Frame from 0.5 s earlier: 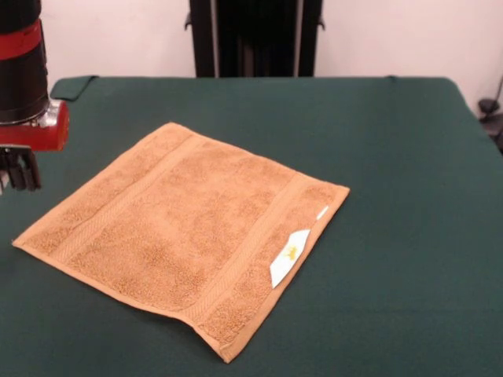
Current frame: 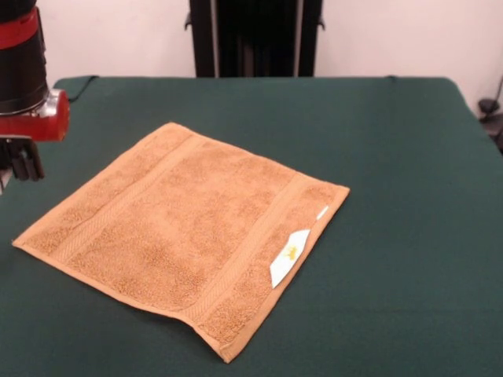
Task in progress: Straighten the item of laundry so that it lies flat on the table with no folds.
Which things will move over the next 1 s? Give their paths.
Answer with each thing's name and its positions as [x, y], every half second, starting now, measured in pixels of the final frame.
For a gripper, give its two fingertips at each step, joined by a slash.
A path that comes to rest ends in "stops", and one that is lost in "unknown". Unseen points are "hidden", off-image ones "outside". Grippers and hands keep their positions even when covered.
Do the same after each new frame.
gripper: [36, 181]/[36, 181] [45, 173]/[45, 173] [38, 173]/[38, 173]

